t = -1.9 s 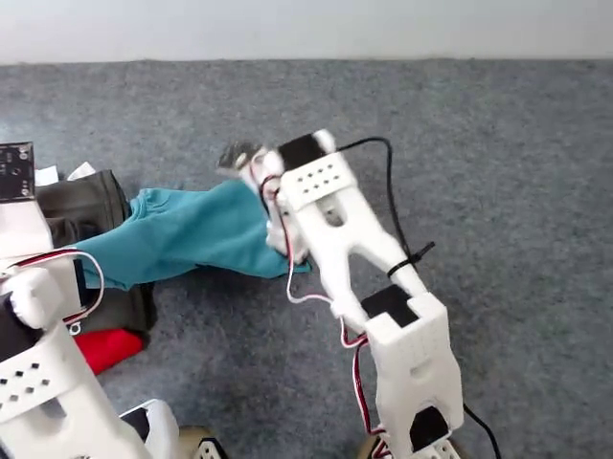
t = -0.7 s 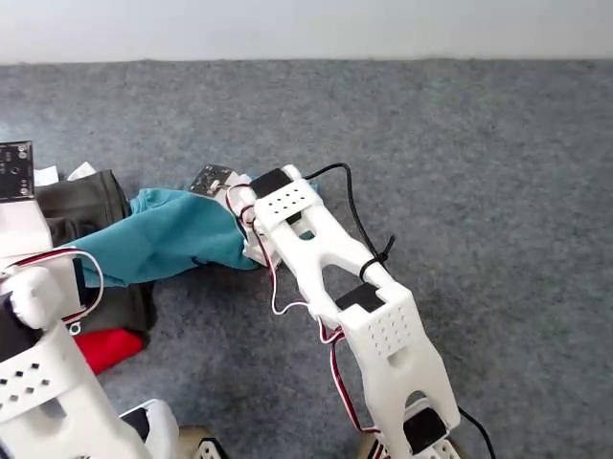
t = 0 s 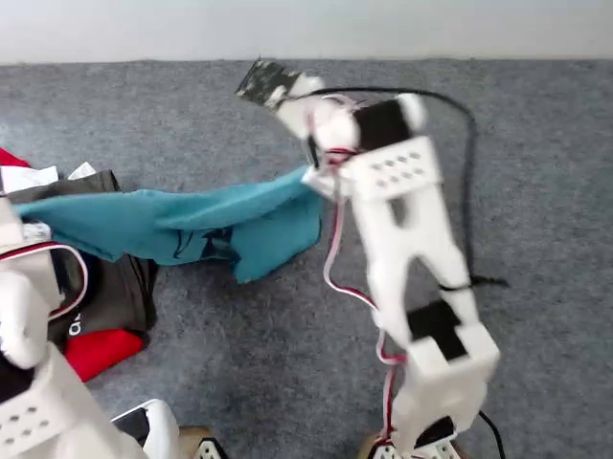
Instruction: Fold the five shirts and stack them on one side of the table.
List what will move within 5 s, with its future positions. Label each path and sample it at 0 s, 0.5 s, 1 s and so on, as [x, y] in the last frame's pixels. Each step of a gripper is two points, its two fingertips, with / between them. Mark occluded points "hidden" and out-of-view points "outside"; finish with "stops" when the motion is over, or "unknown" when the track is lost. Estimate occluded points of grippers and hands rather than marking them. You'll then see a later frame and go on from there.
teal t-shirt: [187, 225] [233, 217] [281, 207] [271, 264] [285, 256] [298, 229] [310, 200] [309, 202] [307, 210] [306, 219] [306, 228]
left gripper: [23, 212]/[15, 212] [8, 149]/[1, 151] outside outside [16, 136]/[7, 138] [86, 97]/[78, 96] [166, 52]/[160, 48] [182, 73]/[175, 69] [188, 104]/[181, 100] [190, 166]/[183, 162] [190, 244]/[183, 239]
right gripper: [314, 180]/[321, 173] [417, 157]/[426, 151] [575, 153]/[586, 151] [604, 203]/[611, 201] [600, 198]/[610, 196] [553, 151]/[562, 149] [501, 99]/[508, 97] [480, 120]/[486, 117] [463, 153]/[469, 149] [455, 199]/[462, 194] [453, 251]/[460, 246]

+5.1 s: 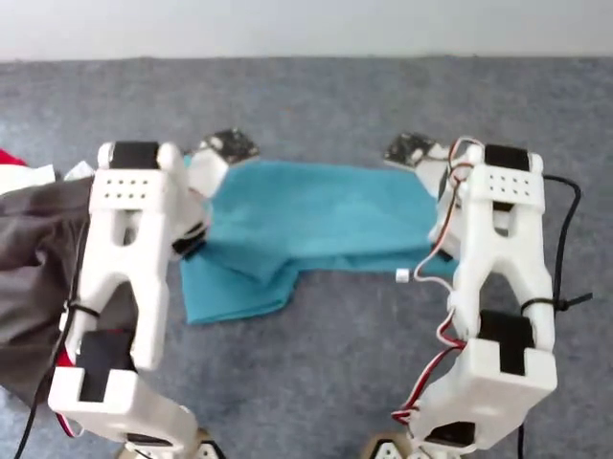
left gripper: [190, 254]/[183, 250] [190, 283]/[183, 277] [198, 277]/[171, 260] [185, 225]/[158, 212] [136, 224]/[107, 217] [83, 213]/[54, 211] [30, 228]/[16, 228] [8, 232]/[0, 234] stops
right gripper: [453, 258]/[460, 252] [455, 264]/[462, 257] [456, 256]/[479, 238] [447, 209]/[470, 191] [431, 191]/[454, 174] [403, 183]/[425, 165] [309, 246]/[329, 225] [268, 291]/[287, 269] [271, 302]/[289, 281] [267, 292]/[285, 272] [277, 298]/[291, 277]

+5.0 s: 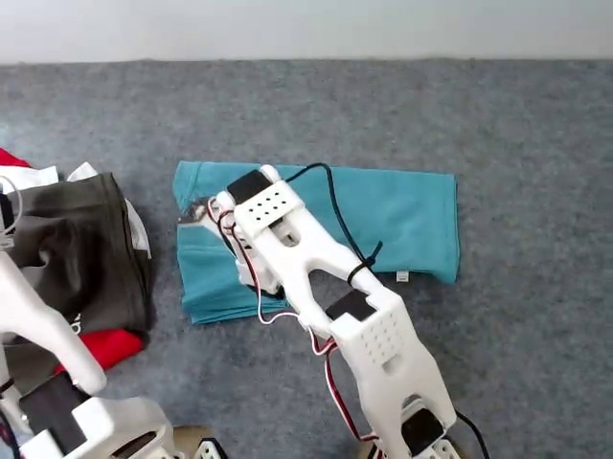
right gripper: [277, 298]/[291, 277] [246, 295]/[261, 273] [227, 289]/[240, 268] [203, 299]/[215, 278] [197, 296]/[210, 274] [208, 303]/[218, 287] [219, 311]/[225, 300] [227, 307]/[232, 300] [229, 260]/[234, 254] [237, 232]/[243, 226] [254, 232]/[260, 226]

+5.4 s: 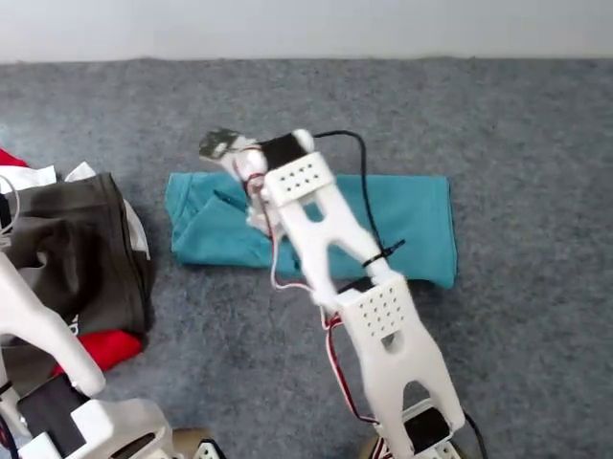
teal t-shirt: [310, 226] [310, 226] [310, 226] [310, 226] [310, 226] [310, 226] [310, 226] [310, 226] [310, 226] [335, 230] [387, 236]
right gripper: [268, 232]/[274, 226] [275, 218]/[282, 210] [220, 222]/[232, 205] [228, 194]/[242, 177] [259, 190]/[276, 174] [290, 186]/[309, 172] [321, 182]/[343, 169] [356, 206]/[378, 199] [392, 230]/[413, 228] [437, 241]/[450, 241] [492, 239]/[500, 240]

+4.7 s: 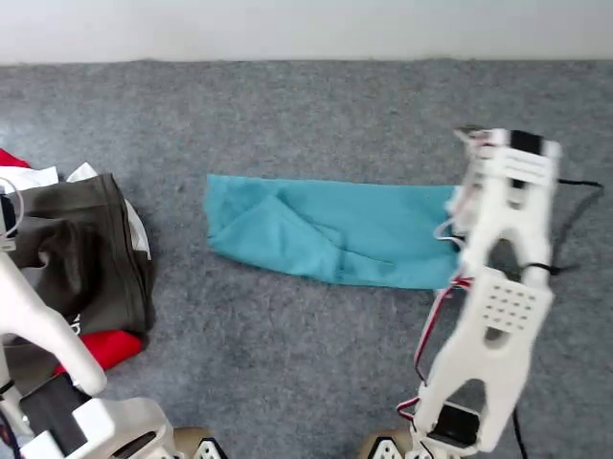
teal t-shirt: [351, 232] [410, 238] [362, 234] [348, 234] [335, 234] [329, 234] stops
left gripper: [11, 232]/[0, 234] [11, 232]/[0, 234] [11, 232]/[0, 234] [16, 236]/[2, 238] [21, 240]/[3, 242] [21, 244]/[3, 247] [19, 248]/[1, 251] [16, 252]/[0, 256] [24, 269]/[6, 274] [32, 285]/[13, 290] [45, 305]/[26, 310]
right gripper: [458, 242]/[466, 242] [515, 237]/[523, 239] [402, 199]/[410, 195] [353, 200]/[360, 195] [303, 202]/[311, 194] [282, 209]/[293, 198] [280, 220]/[295, 204] [278, 231]/[298, 210] [288, 258]/[307, 238] [307, 272]/[326, 256] [338, 271]/[356, 261]

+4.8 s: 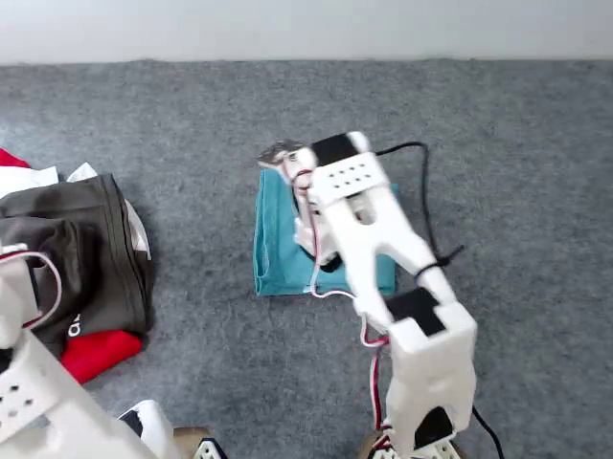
teal t-shirt: [326, 234] [326, 234] [326, 234] [324, 235] [328, 251] [351, 263] [394, 256] [395, 254] [395, 252] stops
left gripper: [36, 295]/[17, 299] [59, 320]/[40, 325] [74, 333]/[56, 338] stops
right gripper: [328, 271]/[346, 258] [353, 271]/[372, 266] [352, 256]/[388, 251] [341, 270]/[398, 269] [351, 288]/[384, 285] [393, 282]/[401, 275] [449, 249]/[458, 241] [426, 241]/[446, 241] [403, 234]/[435, 242] [395, 235]/[430, 245] [396, 243]/[427, 250]

